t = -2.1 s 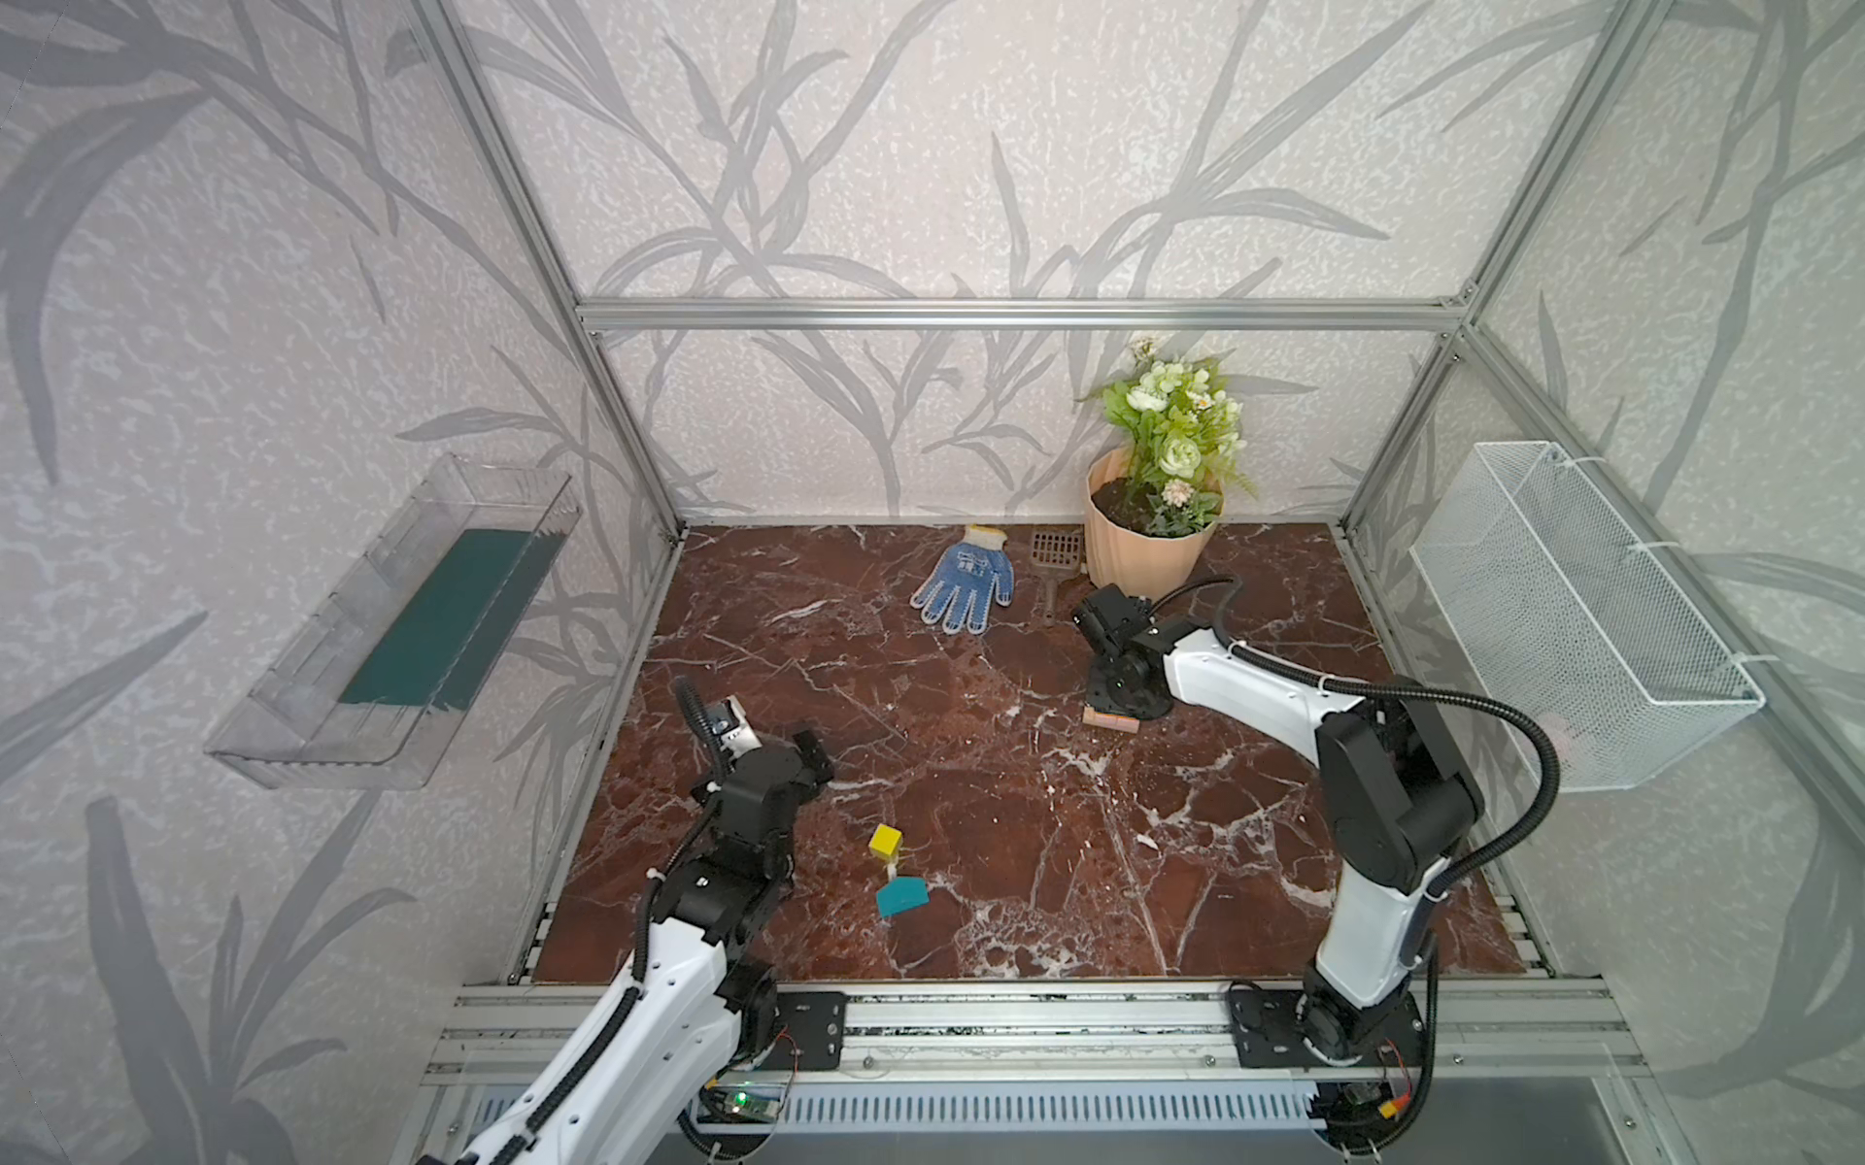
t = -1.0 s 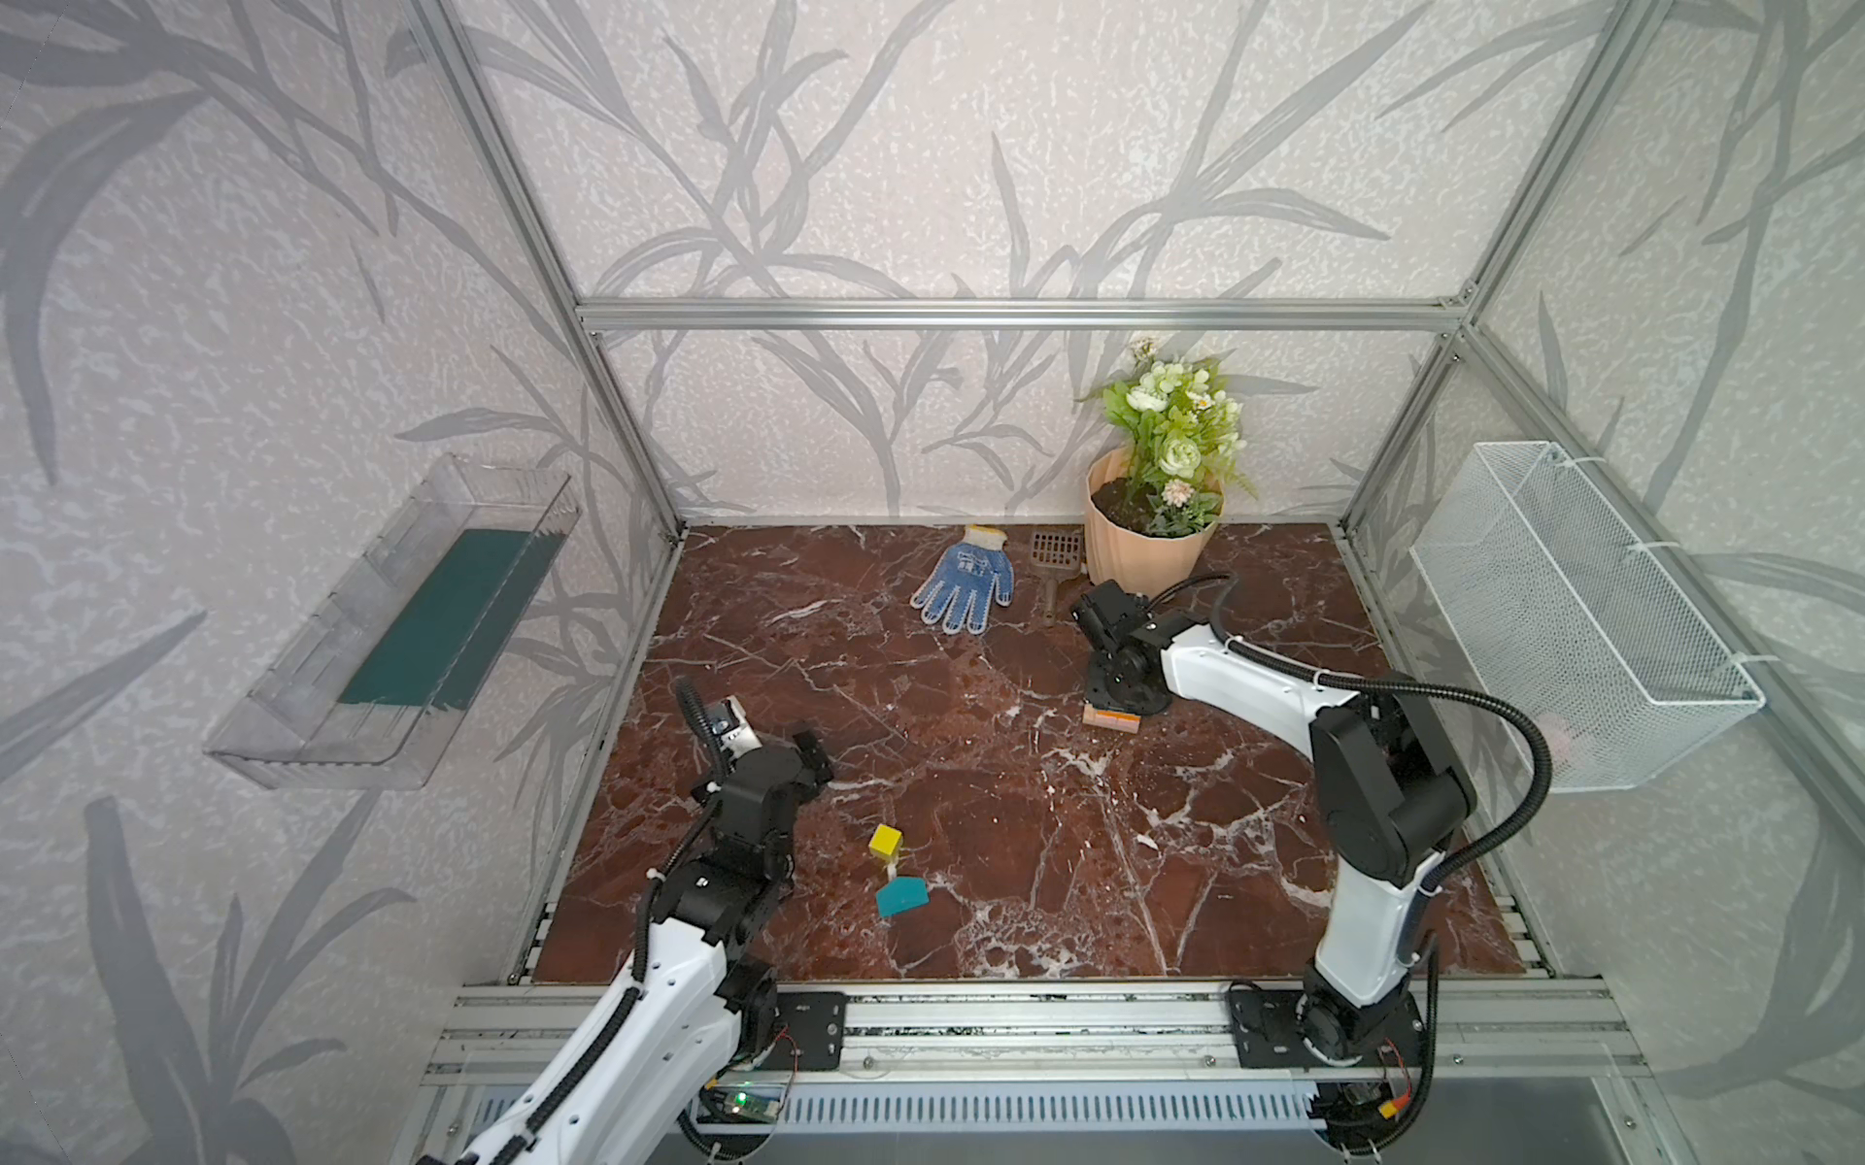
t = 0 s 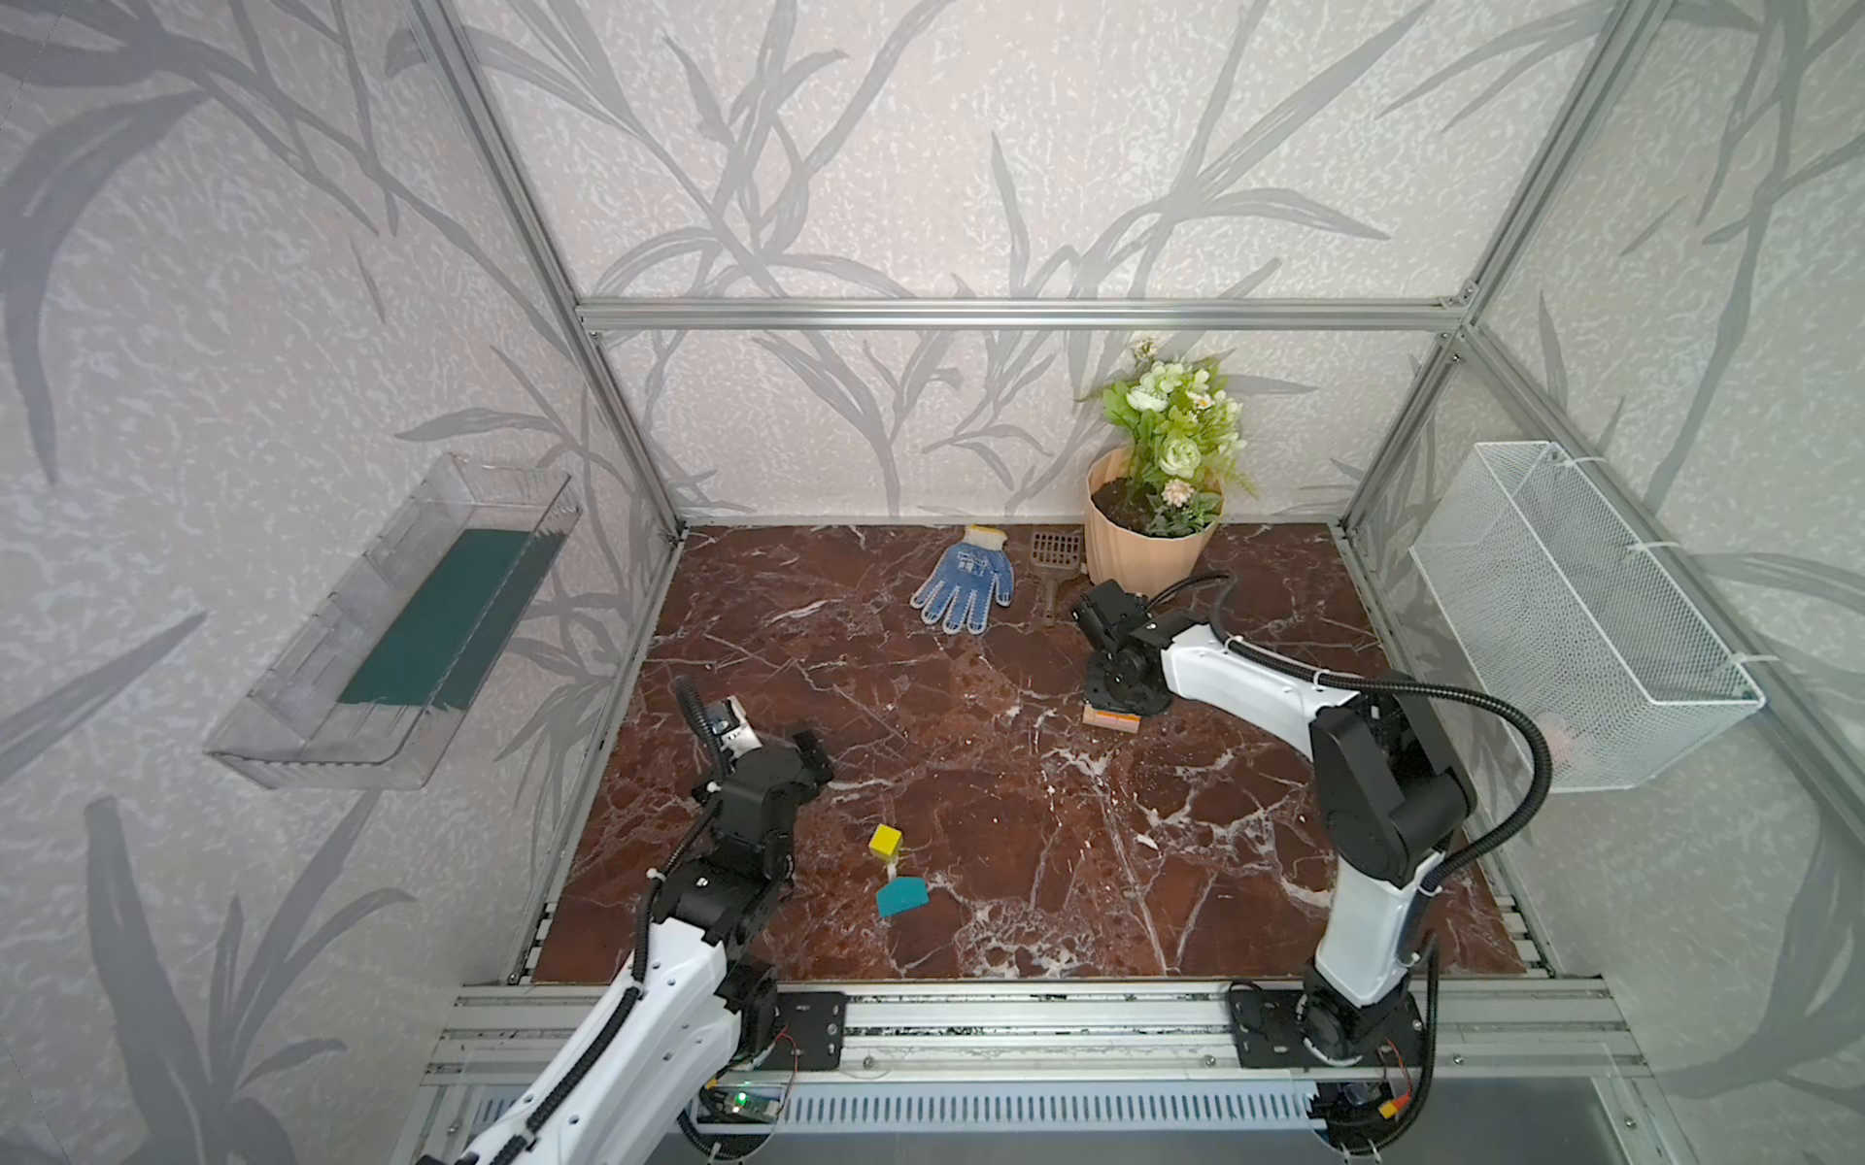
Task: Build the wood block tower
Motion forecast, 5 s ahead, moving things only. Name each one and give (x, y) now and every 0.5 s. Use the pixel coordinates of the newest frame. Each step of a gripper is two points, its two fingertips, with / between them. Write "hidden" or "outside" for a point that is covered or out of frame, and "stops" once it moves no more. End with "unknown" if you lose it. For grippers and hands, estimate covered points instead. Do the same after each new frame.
robot's left gripper: (733, 757)/(801, 725) (733, 757)/(801, 725) (739, 754)/(804, 725) (874, 741)/(936, 751) (1033, 730)/(1084, 749) (1075, 739)/(1126, 753) (1068, 728)/(1120, 739) (1066, 714)/(1119, 726) stops
robot's right gripper: (1107, 693)/(1129, 696) (1108, 692)/(1131, 696) (1102, 691)/(1134, 696) (1140, 640)/(1174, 647) (1133, 645)/(1157, 648) (1124, 656)/(1147, 658) stops

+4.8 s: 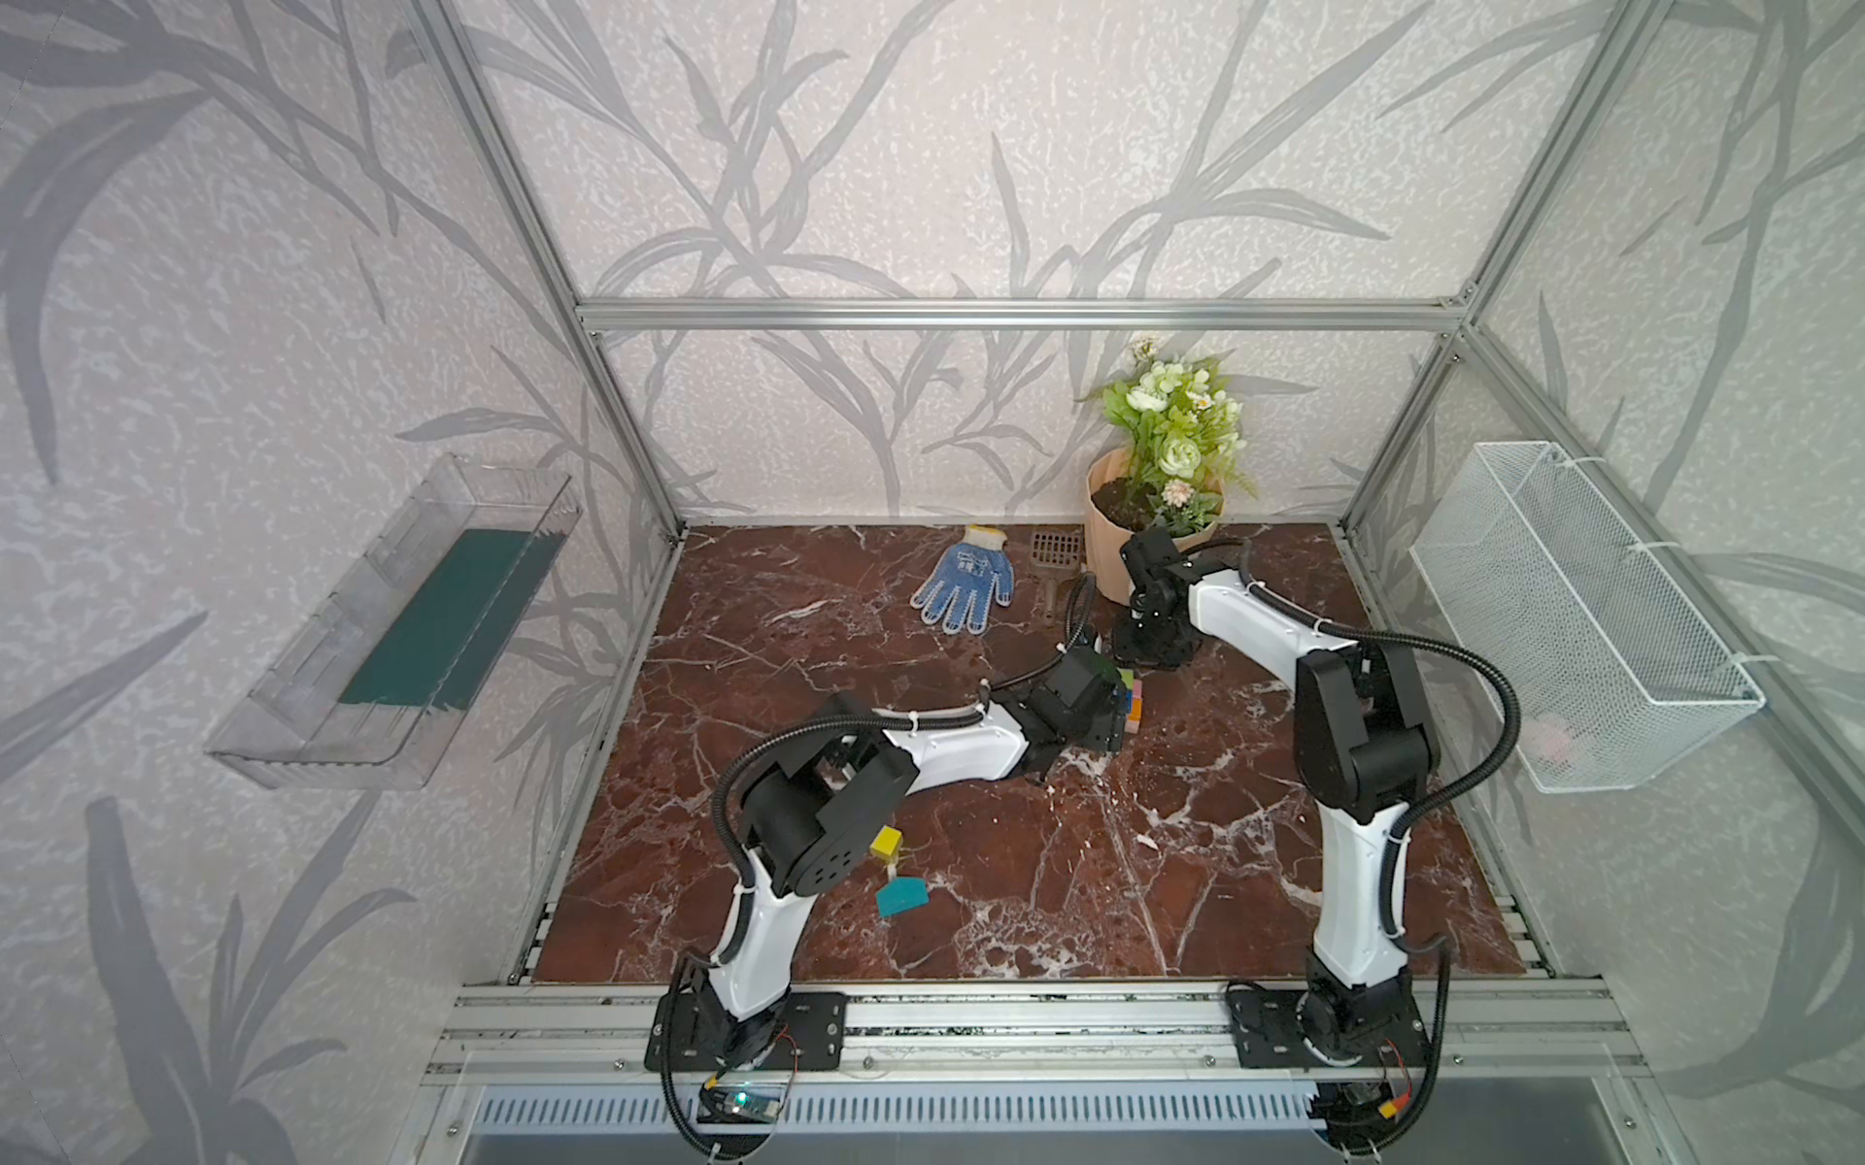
robot's left gripper: (1067, 701)/(1119, 712) (1064, 702)/(1117, 712) (1067, 703)/(1119, 713) (1026, 668)/(1084, 679) (708, 721)/(783, 688) (686, 755)/(756, 709) stops
robot's right gripper: (1120, 662)/(1141, 663) (1120, 662)/(1140, 664) (1123, 658)/(1148, 661) (1141, 642)/(1173, 646) (1018, 703)/(1062, 695) (887, 810)/(923, 786) (862, 853)/(891, 827) (874, 862)/(896, 838) (878, 857)/(898, 835) (881, 844)/(898, 827) (927, 820)/(945, 806)

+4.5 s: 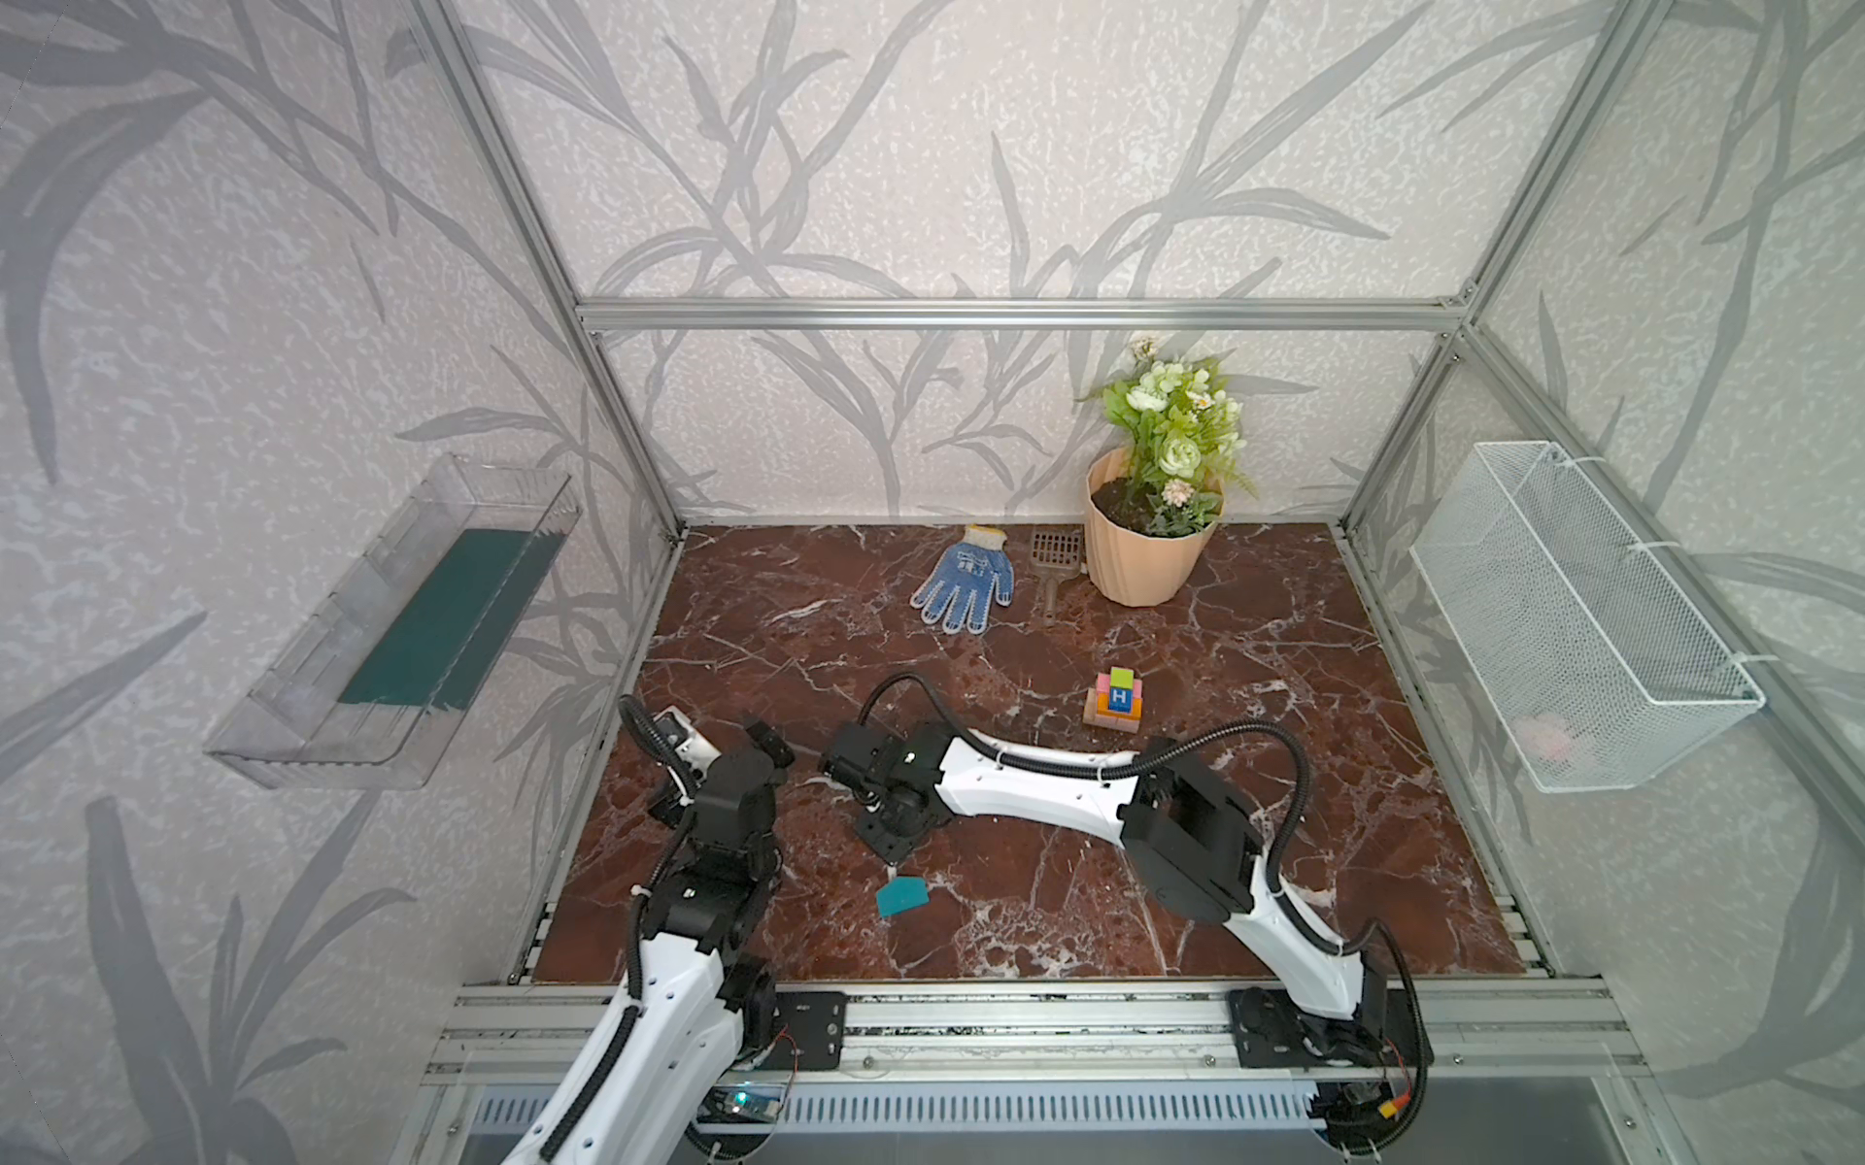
robot's left gripper: (678, 765)/(746, 715) (679, 766)/(747, 717) (681, 765)/(749, 717) (701, 752)/(768, 712) (774, 728)/(843, 712) stops
robot's right gripper: (881, 844)/(898, 827) (928, 820)/(945, 805) (1119, 707)/(1141, 707) (1172, 694)/(1194, 699) (1126, 670)/(1147, 675) (1120, 680)/(1141, 684) stops

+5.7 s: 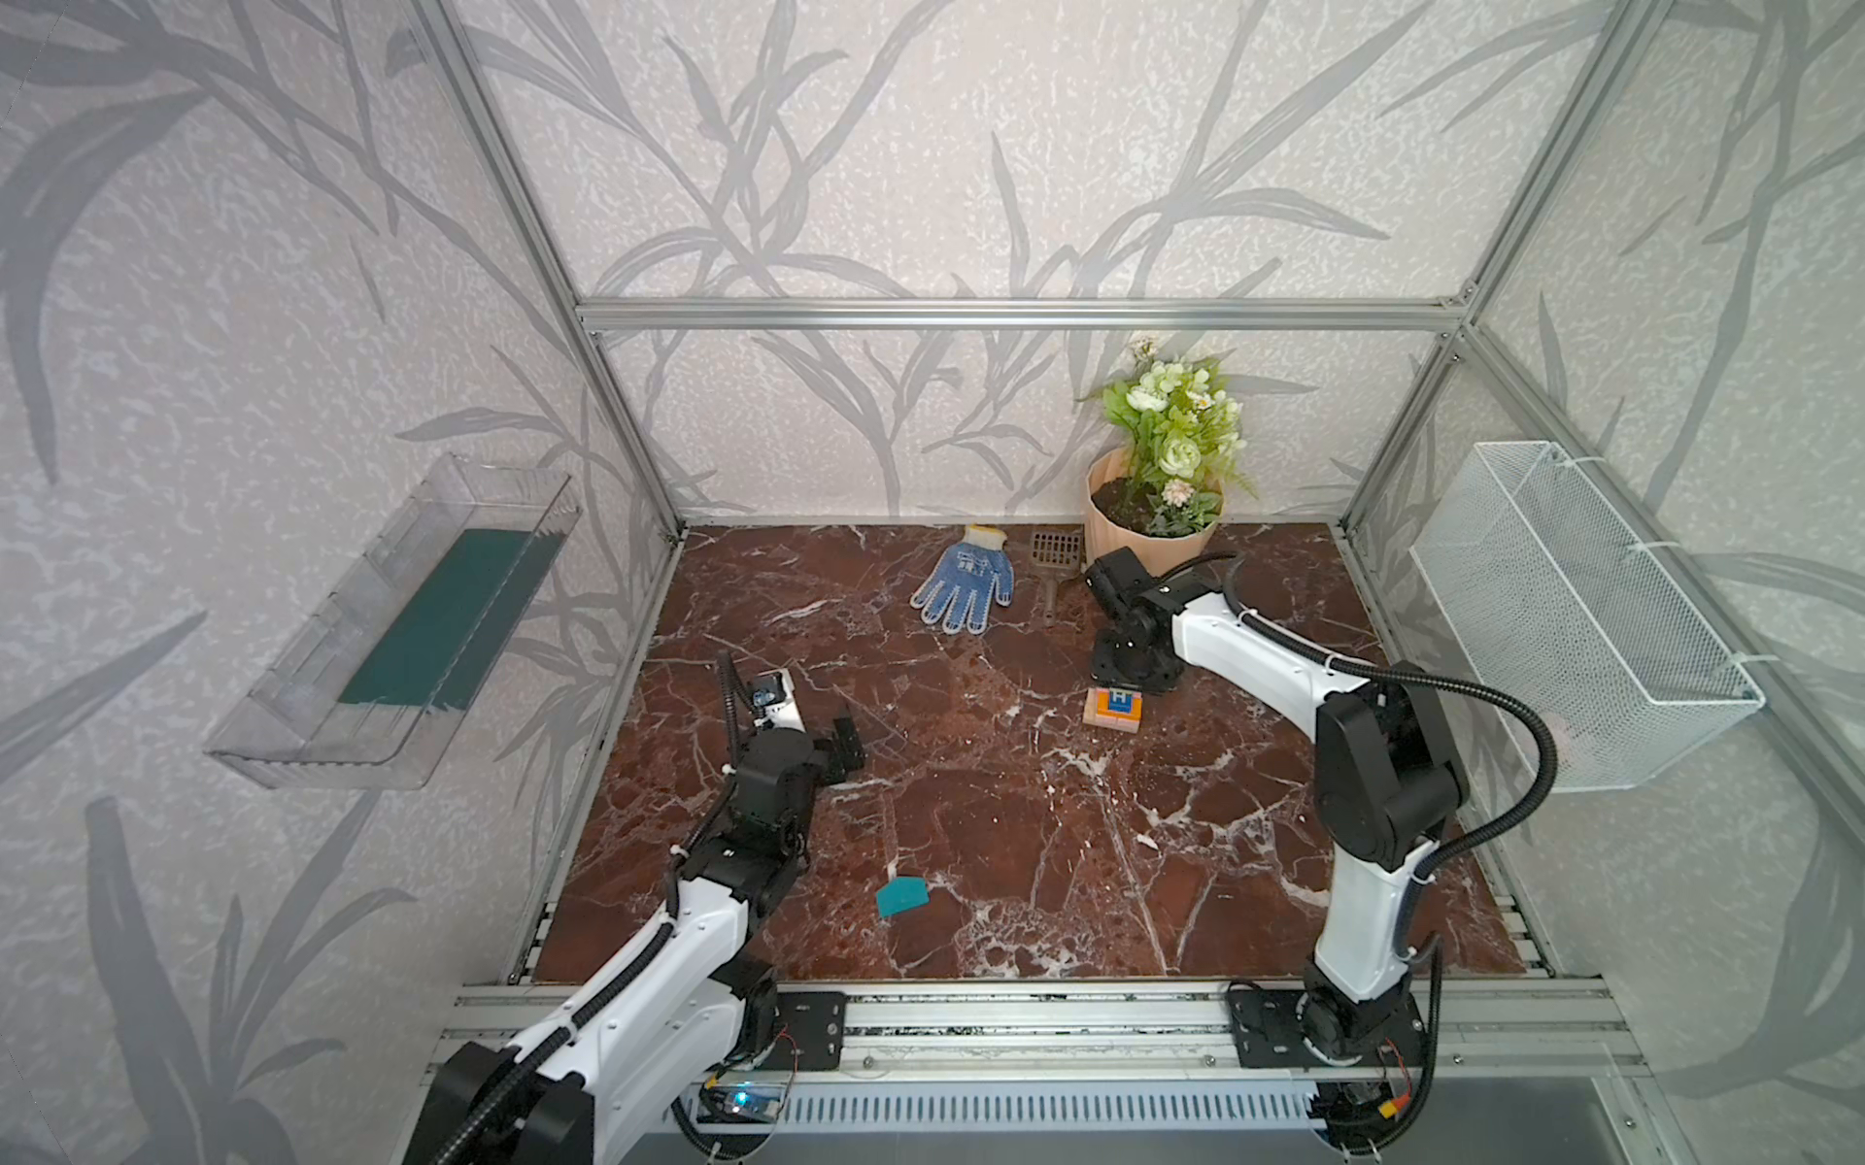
robot's right gripper: (1105, 676)/(1136, 682) (1098, 677)/(1144, 682) (1095, 680)/(1148, 676) (1010, 776)/(1049, 719) (904, 901)/(906, 822) (896, 917)/(892, 847) (892, 917)/(889, 875) (891, 912)/(889, 882) (902, 916)/(900, 890) (899, 916)/(898, 892) (944, 815)/(953, 791)

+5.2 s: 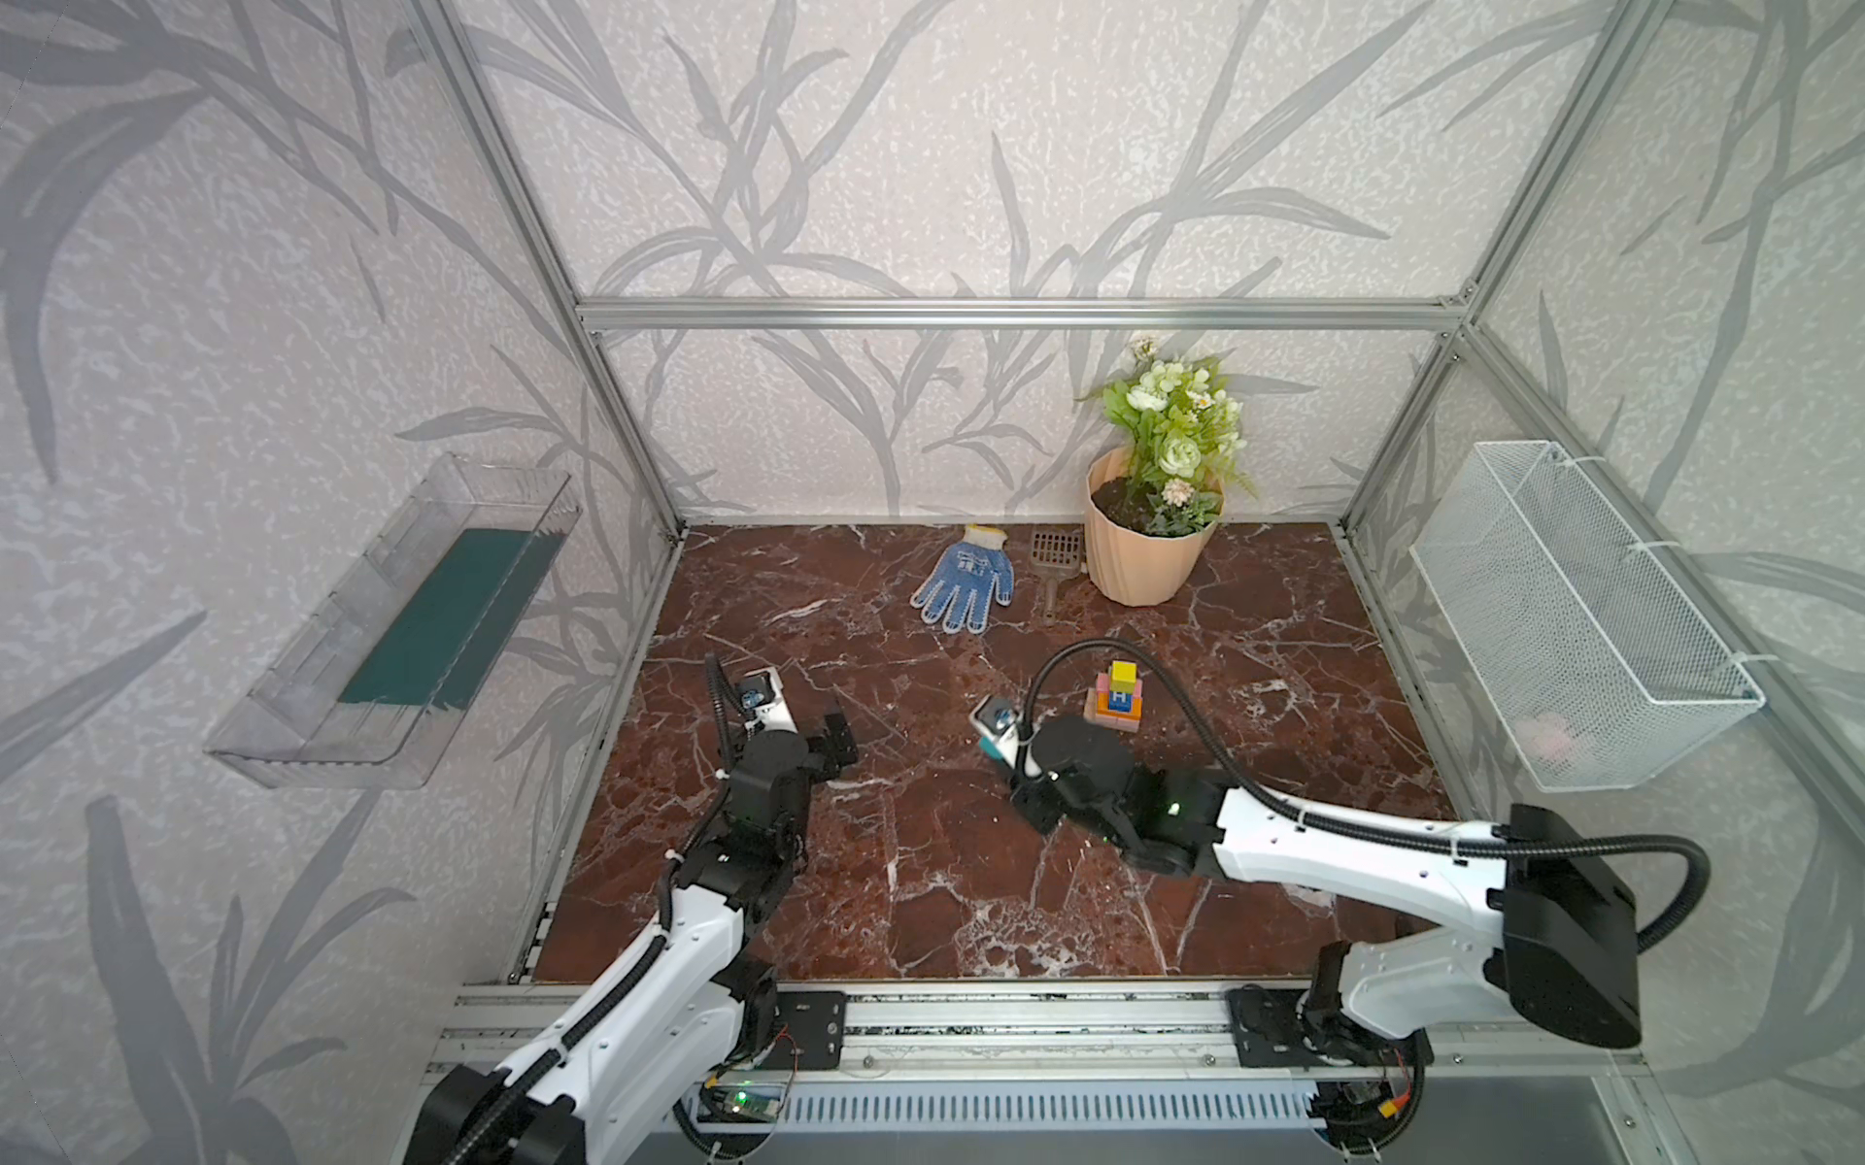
robot's left gripper: (766, 718)/(837, 701) (766, 718)/(836, 701) (766, 718)/(837, 701) (811, 710)/(881, 709) (872, 681)/(940, 695) (869, 680)/(924, 693) (910, 692)/(942, 711) stops
robot's right gripper: (996, 759)/(1012, 741) (1131, 689)/(1152, 689) (1202, 695)/(1224, 704) (1155, 661)/(1176, 669) (1123, 655)/(1144, 659) (1123, 657)/(1144, 661) (1110, 652)/(1130, 656) (1112, 659)/(1132, 663) stops

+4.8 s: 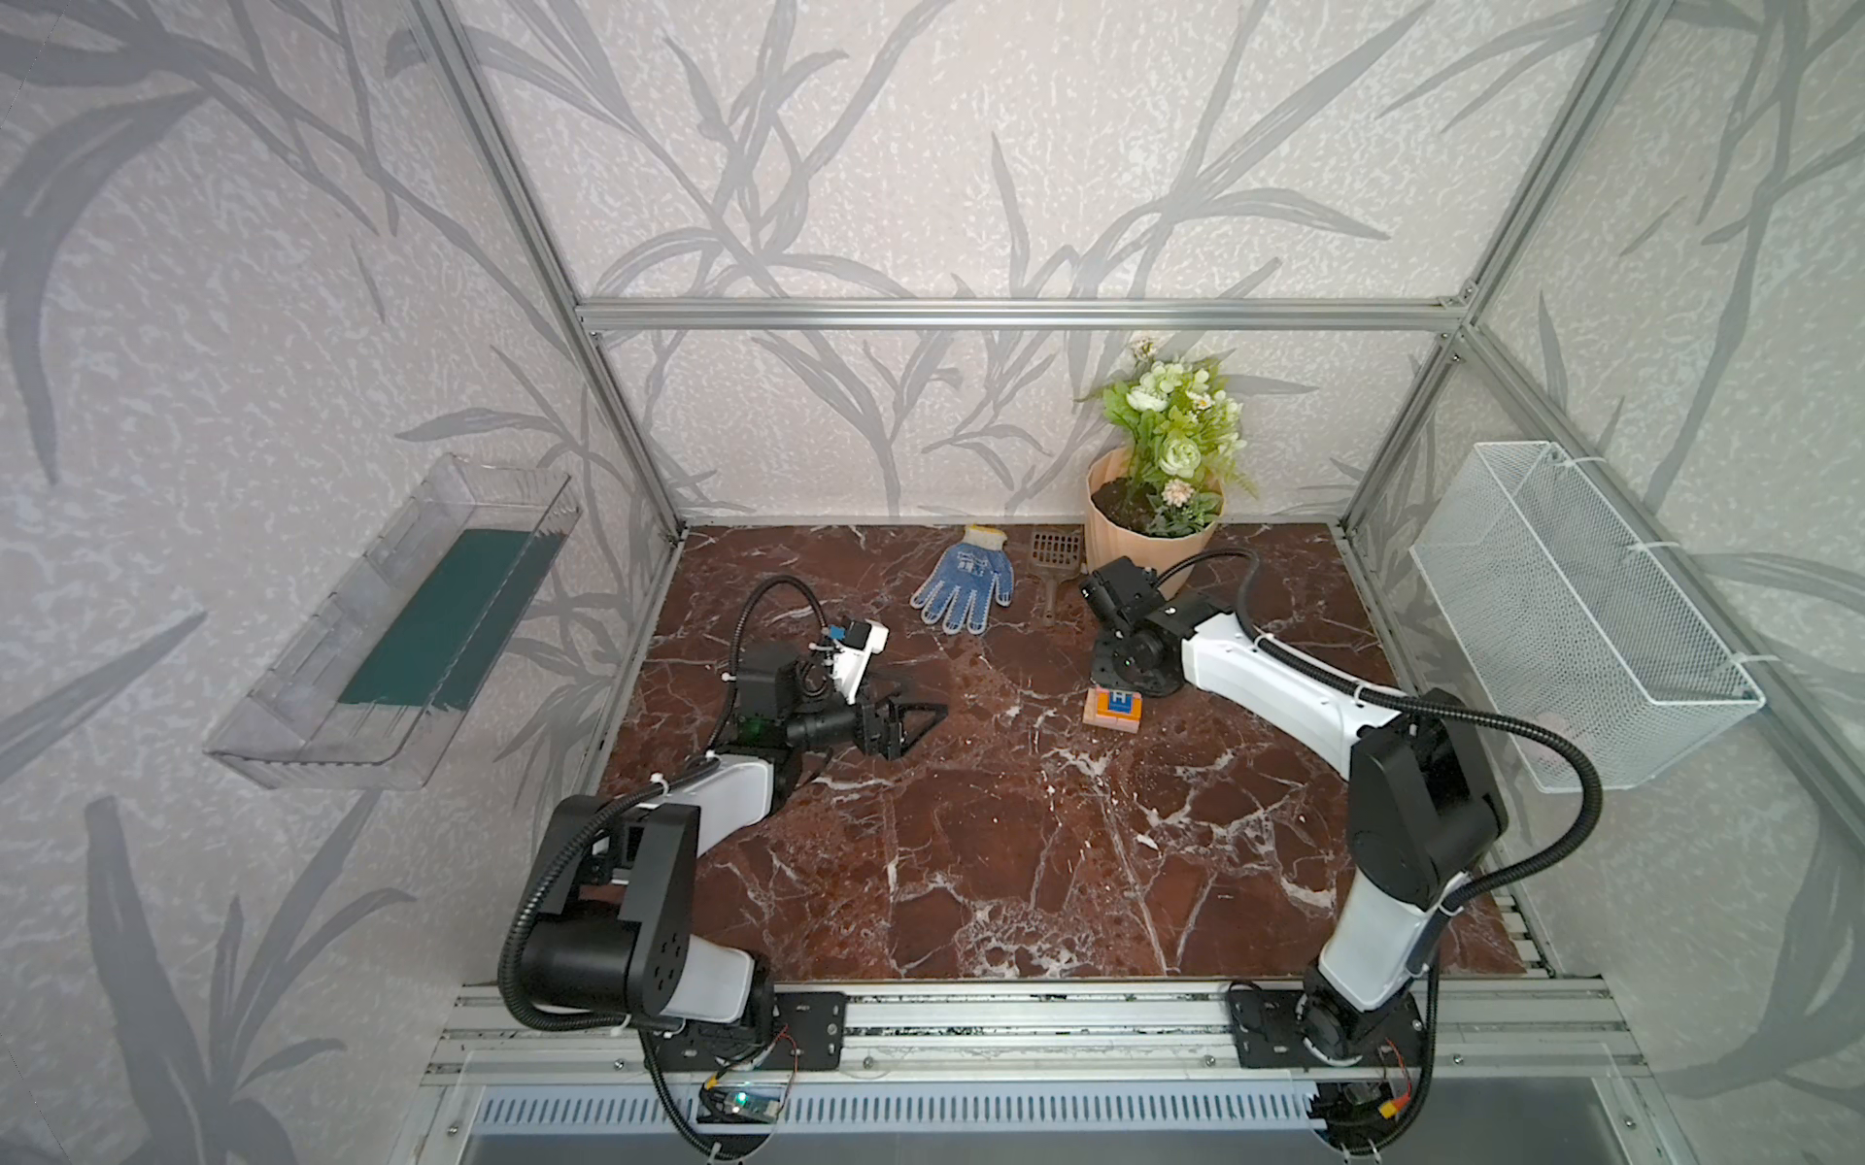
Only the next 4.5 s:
robot's left gripper: (916, 684)/(946, 712) (918, 685)/(946, 713) (919, 685)/(947, 714) (919, 685)/(947, 715) (919, 686)/(947, 715) (845, 666)/(902, 683) (703, 710)/(774, 685) (728, 712)/(800, 700) (728, 689)/(799, 675) (727, 689)/(799, 675)
robot's right gripper: (1114, 668)/(1134, 671) (1114, 668)/(1134, 671) (1111, 668)/(1137, 672) (1107, 668)/(1140, 673) (1120, 634)/(1178, 643) (1249, 675)/(1328, 701) (1232, 688)/(1308, 701) (1237, 684)/(1312, 696) (1215, 676)/(1285, 675) (1198, 680)/(1265, 674)

